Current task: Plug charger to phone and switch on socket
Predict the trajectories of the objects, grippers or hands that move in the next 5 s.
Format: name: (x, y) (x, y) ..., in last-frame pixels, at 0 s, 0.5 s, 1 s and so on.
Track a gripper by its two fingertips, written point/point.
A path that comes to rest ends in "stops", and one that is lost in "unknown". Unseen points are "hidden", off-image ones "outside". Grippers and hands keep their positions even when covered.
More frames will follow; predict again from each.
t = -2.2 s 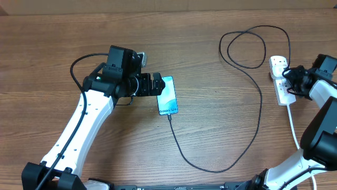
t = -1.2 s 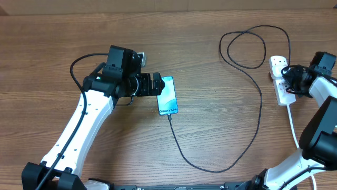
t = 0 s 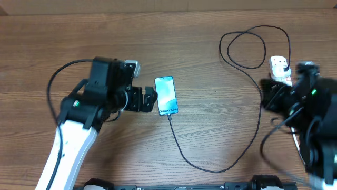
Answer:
robot's left gripper: (130, 93)/(156, 96) (111, 98)/(141, 105) (113, 97)/(142, 103) (116, 100)/(144, 105) (93, 84)/(126, 87) (65, 113)/(100, 110) (76, 114)/(108, 112) (76, 105)/(107, 105) (80, 106)/(108, 104) (86, 114)/(112, 110) (86, 114)/(112, 110)
robot's right gripper: (260, 83)/(262, 84) (224, 104)/(249, 102) stops

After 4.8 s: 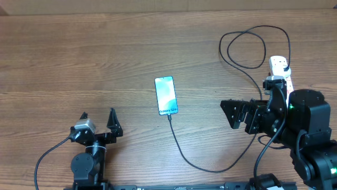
robot's right gripper: (224, 104)/(249, 103) (224, 104)/(249, 103) (227, 98)/(253, 98) (223, 105)/(247, 100) (222, 114)/(244, 106) stops

